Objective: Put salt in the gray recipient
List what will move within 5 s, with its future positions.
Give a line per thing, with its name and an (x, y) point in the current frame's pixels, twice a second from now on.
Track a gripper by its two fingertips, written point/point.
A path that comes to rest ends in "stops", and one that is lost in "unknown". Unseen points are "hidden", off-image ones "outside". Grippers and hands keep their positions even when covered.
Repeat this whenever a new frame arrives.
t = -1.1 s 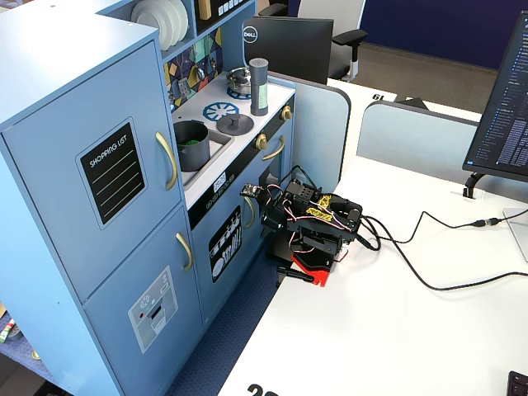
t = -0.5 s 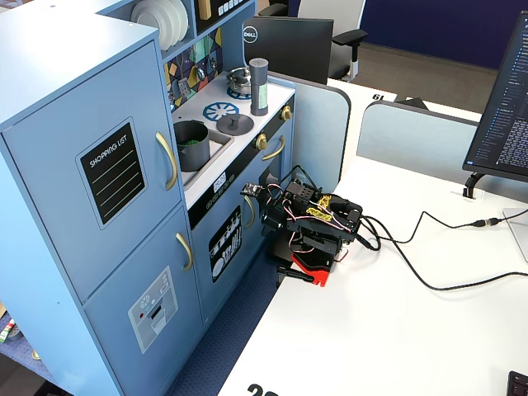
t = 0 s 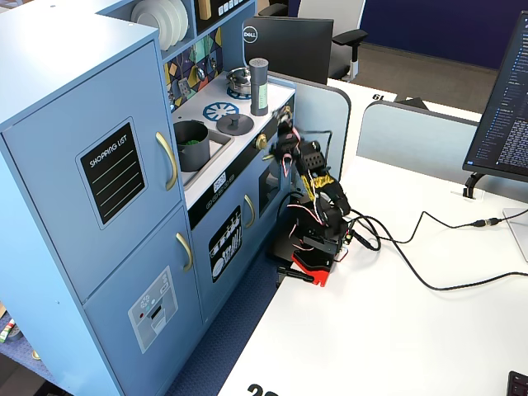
gray salt shaker with green label: (259, 87) (259, 87) (259, 87) (257, 86) (248, 82) (221, 84) (195, 86) (181, 90) (175, 97) stops
black robot gripper: (262, 159)/(274, 157) (252, 102)/(272, 98) (242, 92)/(268, 85) (238, 87)/(263, 82) (233, 79)/(252, 77) (208, 87)/(225, 76) (183, 96)/(198, 76) (173, 104)/(183, 80) (172, 112)/(176, 86) (172, 115)/(171, 88) (171, 113)/(170, 86)

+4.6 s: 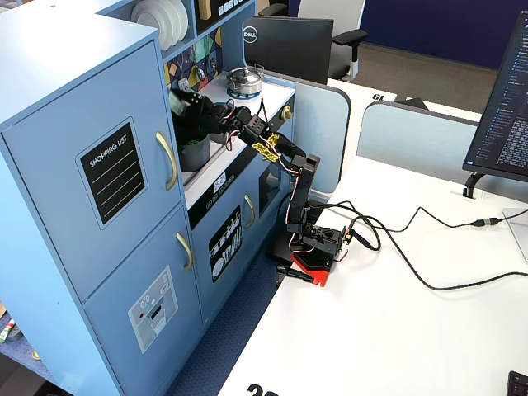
gray salt shaker with green label: (174, 101) (176, 101) (177, 100) (206, 92) (235, 84) (258, 79) (259, 85) stops
black robot gripper: (172, 116)/(171, 88) (171, 113)/(170, 85) (171, 110)/(169, 82) (197, 97)/(203, 78) (224, 84)/(236, 75) (245, 76)/(263, 73) (246, 83)/(264, 80) (245, 88)/(267, 83) (248, 115)/(268, 109) (253, 168)/(265, 165) (246, 227)/(256, 224)

